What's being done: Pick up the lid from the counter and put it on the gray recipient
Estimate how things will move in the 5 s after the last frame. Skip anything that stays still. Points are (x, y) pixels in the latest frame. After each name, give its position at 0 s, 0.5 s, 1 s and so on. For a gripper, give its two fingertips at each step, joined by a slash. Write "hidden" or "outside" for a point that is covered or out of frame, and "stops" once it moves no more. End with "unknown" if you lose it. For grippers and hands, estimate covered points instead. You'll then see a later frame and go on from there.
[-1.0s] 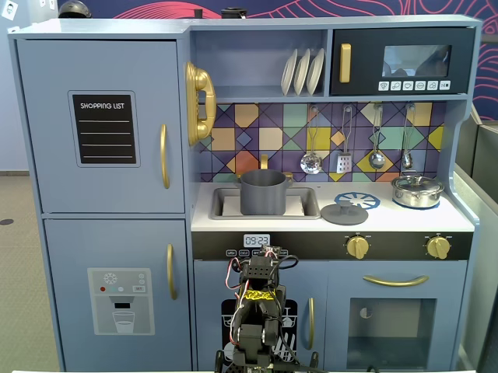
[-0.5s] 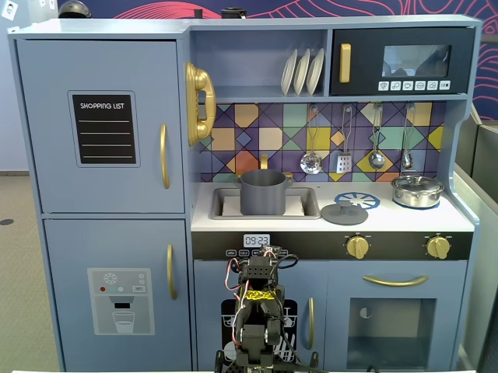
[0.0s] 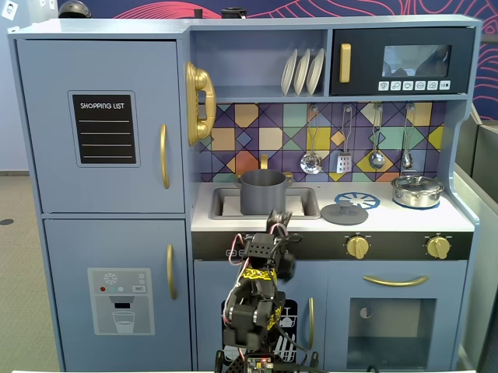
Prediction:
gray pot lid: (345, 213) (345, 213) (345, 213) (345, 213) (346, 212) (343, 208) (324, 188) (304, 168) (268, 169) (264, 173) (264, 175)
black robot gripper: (280, 260)/(289, 262) (310, 221)/(328, 221) (325, 211)/(345, 210) (333, 208)/(351, 208) (338, 207)/(351, 207) (339, 201)/(347, 201) (320, 181)/(328, 181) (301, 161)/(310, 162) (264, 162)/(274, 162) (260, 165)/(269, 165) (259, 168)/(270, 168)

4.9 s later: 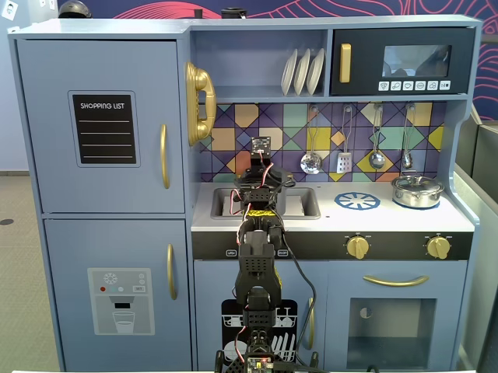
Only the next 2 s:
black robot gripper: (259, 168)/(269, 168) (258, 168)/(274, 168) (258, 169)/(279, 169) (257, 219)/(272, 219) (264, 288)/(275, 288)

